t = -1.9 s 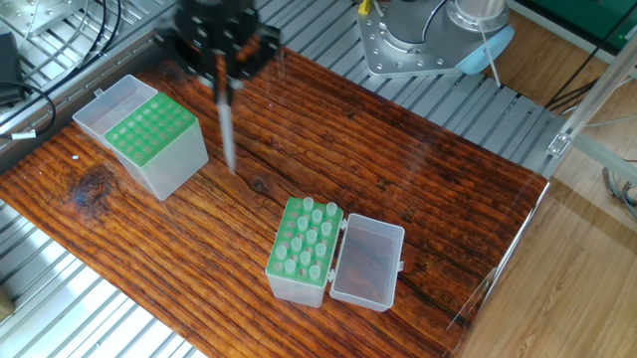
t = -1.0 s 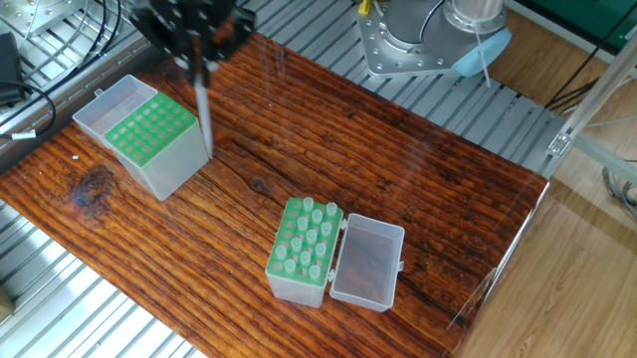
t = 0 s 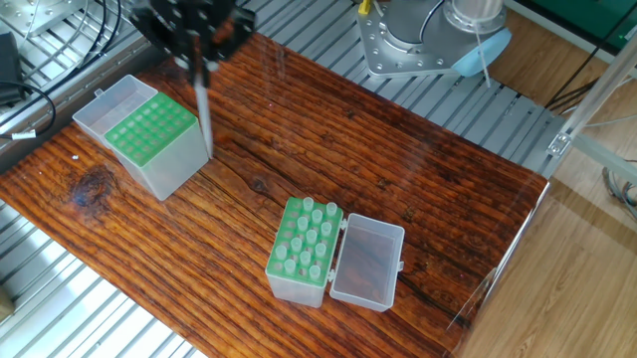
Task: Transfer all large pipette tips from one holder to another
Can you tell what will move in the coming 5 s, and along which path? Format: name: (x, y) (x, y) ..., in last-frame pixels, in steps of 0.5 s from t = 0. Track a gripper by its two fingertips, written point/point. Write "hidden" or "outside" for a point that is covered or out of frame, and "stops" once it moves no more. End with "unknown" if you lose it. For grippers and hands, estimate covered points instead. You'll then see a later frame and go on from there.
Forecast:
clear pipette tip: (204, 116) (205, 99) (205, 99) (162, 64) (145, 52) (148, 55) (150, 56) (152, 59) (151, 62) (150, 67) (148, 72)
gripper: (212, 55)/(212, 55) (190, 37)/(189, 37) (162, 13)/(162, 13) (145, 17)/(144, 16) (143, 21)/(142, 21) (145, 23)/(144, 22) (148, 24)/(147, 24) (149, 26)/(148, 26) (148, 29)/(147, 28) (146, 35)/(145, 35) (143, 41)/(142, 41)

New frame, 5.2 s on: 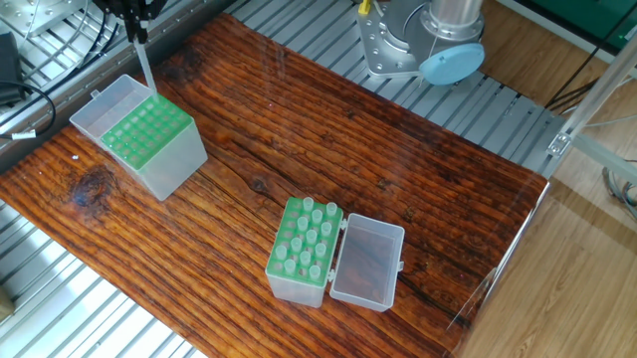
clear pipette tip: (147, 74) (147, 76) (151, 84) (169, 114) stops
gripper: (142, 43)/(141, 43) (141, 47)/(138, 47) (152, 48)/(131, 47) (156, 47)/(132, 46) (161, 47)/(137, 46) (177, 67)/(155, 65) (202, 89)/(182, 87) (232, 108)/(217, 104) (263, 118)/(248, 113) (277, 124)/(264, 119) (276, 125)/(262, 122)

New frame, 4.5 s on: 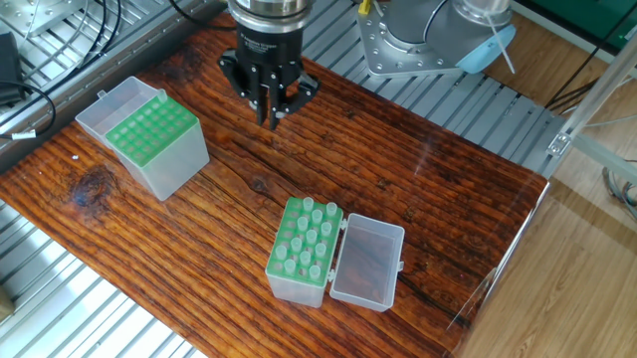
gripper: (277, 123)/(264, 118) (276, 125)/(262, 122) (287, 126)/(263, 123) (325, 149)/(306, 146) (356, 177)/(338, 172) (359, 199)/(341, 192) (351, 204)/(329, 195) (347, 207)/(325, 197) (349, 200)/(330, 191) (355, 180)/(334, 171) (356, 190)/(334, 181)

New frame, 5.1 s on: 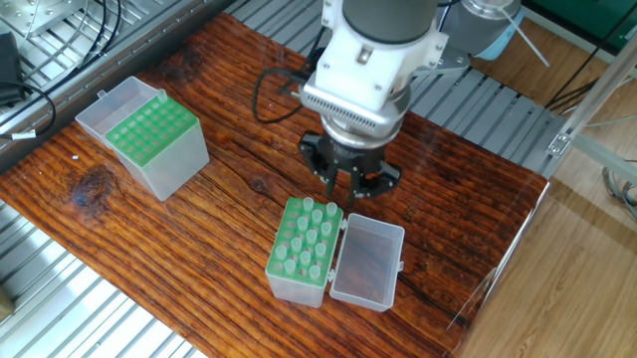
gripper: (355, 193)/(333, 184) (349, 204)/(327, 195) (342, 207)/(321, 199) (343, 210)/(323, 202) stops

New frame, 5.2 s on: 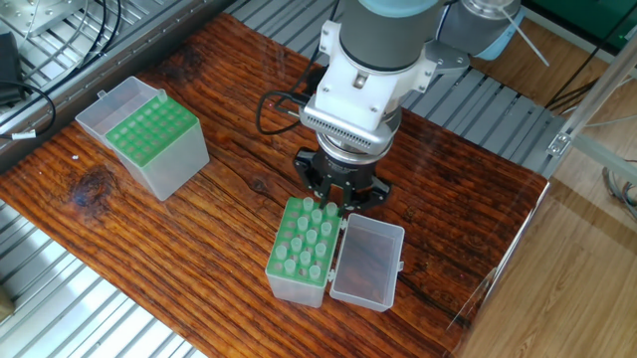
clear pipette tip: (329, 223) (329, 223) (328, 223) (328, 222) (329, 219) (330, 216) (331, 210) (332, 203) (334, 196) (335, 189) (337, 184)
gripper: (346, 209)/(326, 201) (344, 211)/(326, 203) (340, 210)/(328, 205) (335, 207)/(334, 206) (335, 203)/(335, 203) (338, 199)/(338, 199) (338, 193)/(338, 193) (339, 185)/(338, 184) (340, 176)/(339, 175) (342, 167)/(341, 167) (345, 159)/(344, 159)

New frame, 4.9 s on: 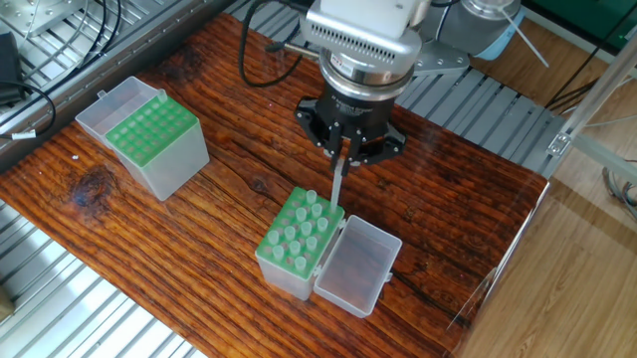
clear pipette tip: (336, 185) (338, 179) (337, 176) (331, 178) (332, 176) (333, 173) (337, 169) (338, 155) (329, 139) (304, 115) (301, 113)
gripper: (344, 162)/(343, 162) (346, 156)/(345, 156) (347, 150)/(346, 150) (341, 152)/(340, 152) (337, 155)/(336, 154) (336, 154)/(335, 154) (345, 144)/(345, 144) (352, 131)/(352, 131) (340, 109)/(339, 109) (310, 86)/(309, 86) (303, 81)/(302, 81)

